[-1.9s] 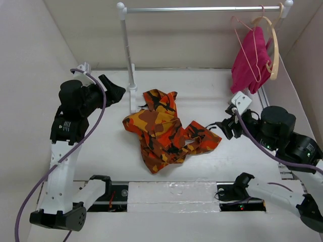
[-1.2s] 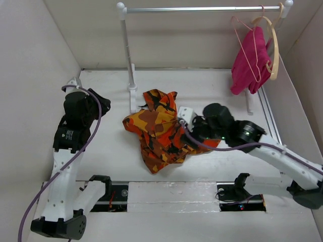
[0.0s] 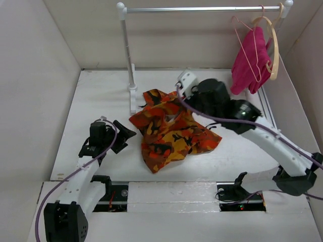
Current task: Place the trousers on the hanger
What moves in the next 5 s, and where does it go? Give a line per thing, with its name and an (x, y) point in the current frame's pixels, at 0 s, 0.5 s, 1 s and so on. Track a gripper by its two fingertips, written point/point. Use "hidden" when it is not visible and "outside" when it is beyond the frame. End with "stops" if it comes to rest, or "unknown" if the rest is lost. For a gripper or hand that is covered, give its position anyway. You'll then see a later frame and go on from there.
orange camouflage trousers: (171, 130) (185, 122) (193, 116) (174, 105) (157, 88) (156, 138) (152, 140) (151, 140) (152, 141) stops
robot's left gripper: (127, 144)/(135, 134) (145, 136)/(156, 127) (164, 134)/(179, 130) (140, 116)/(141, 115) (75, 56)/(76, 55) (131, 124)/(131, 124) (139, 123)/(145, 120) (129, 104)/(140, 99) (117, 107)/(127, 100) (105, 101)/(116, 94) (105, 105)/(115, 97)
robot's right gripper: (191, 97)/(191, 97) (217, 80)/(217, 80) (228, 79)/(228, 79) (227, 81)/(227, 81) (246, 69)/(246, 69) (240, 115)/(240, 115) (228, 114)/(239, 111) (211, 158)/(221, 155) (215, 162)/(215, 162) (218, 134)/(229, 134) (231, 123)/(240, 126)

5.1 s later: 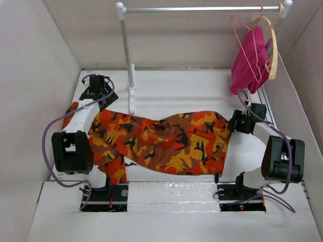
orange camouflage trousers: (153, 142) (157, 142) (167, 142) (168, 142) (168, 138) (172, 127) (177, 130) stops
robot's left gripper: (104, 107)/(114, 99) (98, 111)/(108, 103) (89, 117)/(98, 109) (96, 116)/(97, 115) (88, 99)/(89, 99) (72, 87)/(72, 86) (85, 99)/(86, 98) (95, 107)/(107, 98) (69, 120)/(78, 106) (85, 124)/(89, 109) (90, 115)/(90, 114)
robot's right gripper: (228, 126)/(237, 129) (243, 125)/(243, 125) (257, 127)/(257, 127) (256, 124)/(256, 124) (256, 118)/(256, 118) (257, 109)/(257, 109) (263, 114)/(263, 114) (278, 96)/(287, 103) (230, 112)/(230, 112) (186, 147)/(191, 142) (177, 148)/(182, 144)

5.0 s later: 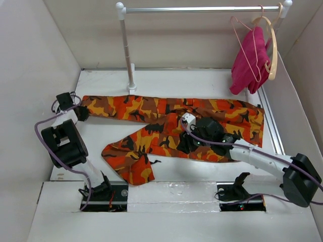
orange camouflage trousers: (179, 131) (179, 130) (178, 130) (178, 130) (178, 130) (178, 130) (180, 127) (184, 124) (182, 131) stops
robot's left gripper: (89, 113)/(89, 112) (85, 113)/(93, 102) (85, 123)/(92, 112) (94, 117)/(102, 106) (88, 88)/(96, 77) (92, 95)/(100, 85) (90, 93)/(99, 83) (82, 99)/(91, 89) (96, 117)/(103, 112) (144, 126)/(154, 125) (150, 142)/(157, 142)
robot's right gripper: (177, 148)/(181, 144) (175, 150)/(179, 145) (175, 145)/(177, 143) (133, 146)/(134, 139) (111, 142)/(114, 133) (108, 150)/(109, 149) (126, 104)/(126, 104) (135, 154)/(135, 154) (150, 154)/(149, 144) (182, 125)/(183, 121) (192, 137)/(194, 132)

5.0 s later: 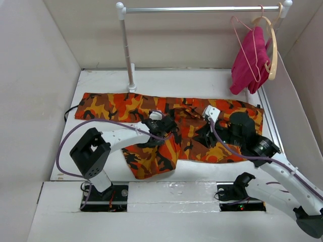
orange camouflage trousers: (182, 131) (182, 131) (180, 130) (172, 126) (174, 122) (178, 123) (180, 124) (179, 124) (176, 124) (177, 124) (180, 126)
robot's left gripper: (150, 142)/(157, 142) (157, 143)/(159, 143) (134, 130)/(135, 129) (67, 115)/(68, 114) (54, 76)/(54, 75) (71, 66)/(72, 65) (70, 67)/(71, 66) (55, 63)/(56, 62) (57, 67)/(58, 66) (63, 70)/(64, 69) (51, 67)/(52, 66)
robot's right gripper: (192, 137)/(194, 132) (192, 142)/(194, 137) (190, 144)/(192, 140) (204, 149)/(213, 143) (229, 152)/(241, 155) (251, 155)/(259, 164) (251, 161)/(253, 163) (284, 149)/(284, 149) (250, 155)/(265, 164) (252, 155)/(253, 155) (272, 147)/(272, 147)

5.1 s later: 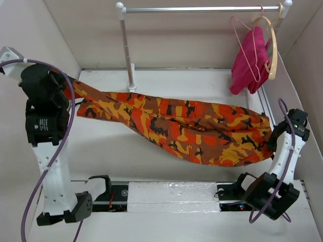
orange camouflage trousers: (181, 126) (182, 128) (180, 125) (175, 122) (173, 116) (177, 120) (181, 124) (181, 125) (181, 126) (177, 120) (172, 109)
robot's left gripper: (47, 69)/(48, 68) (57, 85)/(58, 84) (71, 90)/(72, 90) (68, 83)/(69, 82) (74, 82)/(75, 81) (76, 81)/(77, 80) (80, 78)/(80, 77) (76, 65)/(77, 65) (75, 86)/(76, 85) (66, 88)/(67, 87) (72, 78)/(73, 77)
robot's right gripper: (273, 151)/(273, 151) (280, 143)/(280, 143) (271, 134)/(271, 134) (257, 138)/(257, 138) (261, 121)/(261, 121) (254, 126)/(264, 131) (261, 144)/(272, 152) (253, 160)/(261, 168) (253, 161)/(253, 161) (255, 145)/(255, 145) (253, 109)/(253, 109)

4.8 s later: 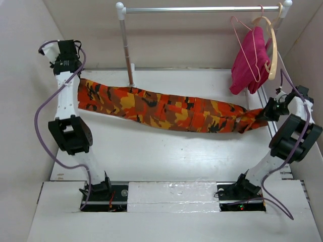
robot's left gripper: (67, 73)/(67, 72) (74, 77)/(75, 77) (69, 67)/(69, 66) (65, 73)/(65, 72) (75, 79)/(80, 74) (73, 89)/(80, 81) (86, 96)/(88, 92) (83, 94)/(85, 90) (86, 99)/(88, 96) (86, 99)/(86, 98) (80, 100)/(81, 99)
robot's right gripper: (256, 118)/(256, 118) (248, 104)/(248, 104) (251, 105)/(251, 105) (251, 107)/(251, 107) (249, 105)/(249, 105) (249, 99)/(254, 104) (254, 114)/(254, 114) (244, 121)/(245, 121) (243, 122)/(244, 122) (241, 122)/(242, 122) (237, 123)/(238, 123)

